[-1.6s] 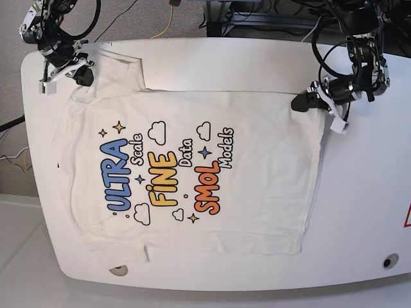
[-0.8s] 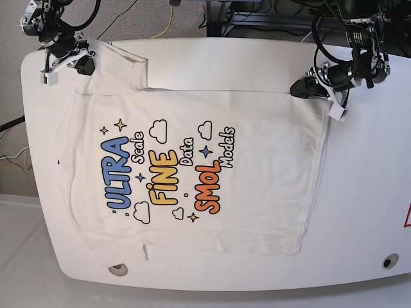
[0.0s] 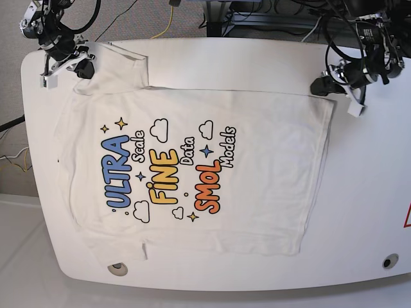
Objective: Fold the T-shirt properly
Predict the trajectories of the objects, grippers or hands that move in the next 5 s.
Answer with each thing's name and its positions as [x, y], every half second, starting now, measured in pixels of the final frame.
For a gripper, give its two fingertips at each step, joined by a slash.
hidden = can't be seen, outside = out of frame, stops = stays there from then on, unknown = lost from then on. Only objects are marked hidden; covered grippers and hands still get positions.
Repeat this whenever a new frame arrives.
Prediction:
robot's left gripper: [314, 96]/[314, 96] [348, 108]/[347, 108] [351, 111]/[343, 113] [354, 121]/[339, 123] [332, 119]/[316, 120] [330, 119]/[314, 120] [320, 121]/[303, 122] [312, 120]/[301, 120] [305, 113]/[304, 114] [306, 112]/[304, 112] [312, 103]/[311, 103]

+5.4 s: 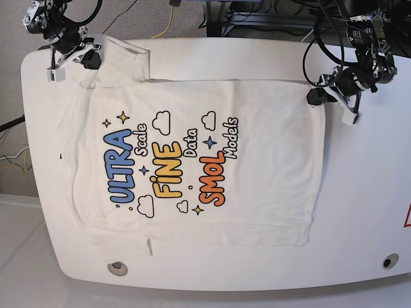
white printed T-shirt: [187, 156] [188, 151] [191, 146] [195, 147] [195, 149] [195, 153] [195, 161] [194, 172] [196, 177] stops
robot's left gripper: [313, 100]/[312, 100] [314, 92]/[313, 92] [317, 88]/[316, 88] [325, 94]/[323, 94] [326, 106]/[325, 106] [328, 119]/[326, 119] [329, 133]/[328, 133] [333, 148]/[331, 148] [336, 159]/[335, 159] [343, 165]/[342, 165] [336, 161]/[334, 161]
robot's right gripper: [97, 67]/[96, 67] [98, 57]/[98, 57] [95, 70]/[95, 70] [95, 78]/[94, 78] [93, 89]/[93, 89] [92, 103]/[91, 103] [91, 120]/[90, 120] [78, 135]/[78, 135] [88, 137]/[87, 137] [93, 143]/[93, 143] [88, 145]/[88, 145]

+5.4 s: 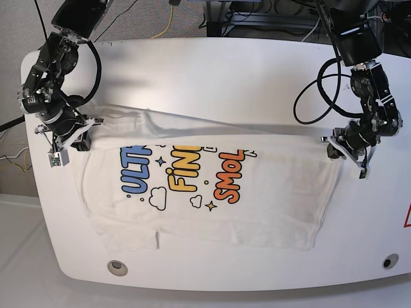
robot's left gripper: [333, 158]/[332, 158] [333, 158]/[331, 158] [336, 174]/[334, 174] [334, 178]/[333, 178] [333, 173]/[329, 173] [334, 178]/[315, 178] [343, 181]/[324, 179] [358, 180]/[338, 179] [362, 171]/[343, 171] [357, 169]/[338, 170] [352, 174]/[334, 174]
robot's right gripper: [86, 147]/[85, 147] [89, 145]/[88, 145] [88, 147]/[87, 147] [89, 150]/[88, 150] [99, 146]/[97, 146] [120, 143]/[88, 147] [118, 146]/[85, 151] [116, 143]/[83, 148] [118, 136]/[84, 141] stops

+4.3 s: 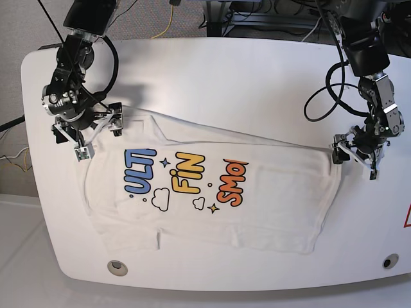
robot's left gripper: [356, 164]/[338, 165] [352, 172]/[334, 171] [349, 166]/[331, 166] [349, 166]/[331, 166] [335, 165]/[333, 165] [334, 165]/[332, 165] [335, 165]/[333, 164] [334, 162]/[332, 162] stops
robot's right gripper: [118, 134]/[84, 140] [117, 135]/[83, 141] [117, 130]/[84, 136] [117, 130]/[84, 136] [117, 132]/[83, 138] [89, 133]/[56, 131] [91, 125]/[63, 119] [103, 125]/[76, 118] [105, 122]/[80, 115] [120, 126]/[95, 121] [108, 122]/[106, 121]

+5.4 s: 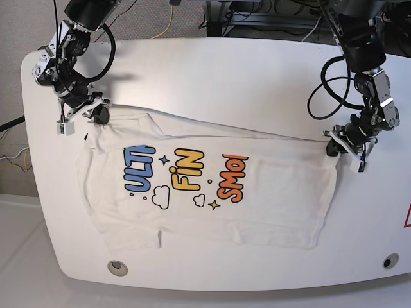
white printed T-shirt: [196, 179] [200, 171] [203, 165] [205, 157] [203, 151] [202, 142] [202, 140] [202, 138] [203, 138] stops
robot's left gripper: [332, 155]/[330, 155] [329, 136]/[327, 135] [331, 123]/[329, 123] [336, 116]/[334, 115] [337, 109]/[335, 109] [338, 101]/[336, 101] [337, 95]/[335, 95] [336, 91]/[334, 91] stops
robot's right gripper: [105, 122]/[103, 121] [103, 118]/[101, 118] [103, 114]/[102, 114] [98, 104]/[97, 104] [98, 98]/[97, 98] [98, 86]/[96, 86] [95, 85]/[93, 85] [94, 85]/[92, 85] [93, 86]/[91, 86] [93, 86]/[91, 86] [101, 86]/[81, 86]

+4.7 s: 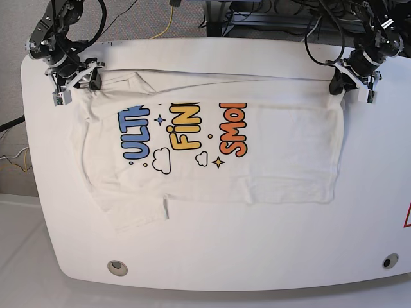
white printed T-shirt: [203, 137] [207, 137] [212, 136] stops
robot's left gripper: [335, 89]/[333, 88] [337, 90]/[332, 89] [353, 88]/[330, 84] [356, 87]/[332, 82] [357, 92]/[333, 87] [362, 104]/[338, 98] [369, 115]/[345, 110] [376, 130]/[351, 124] [371, 121]/[346, 116] [362, 125]/[337, 118] [355, 135]/[329, 129]
robot's right gripper: [95, 85]/[88, 85] [101, 86]/[81, 86] [101, 87]/[80, 87] [100, 88]/[80, 88] [100, 89]/[78, 89] [94, 99]/[72, 101] [92, 103]/[69, 105] [80, 115]/[56, 118] [78, 115]/[53, 119] [89, 124]/[65, 126] [88, 128]/[65, 130]

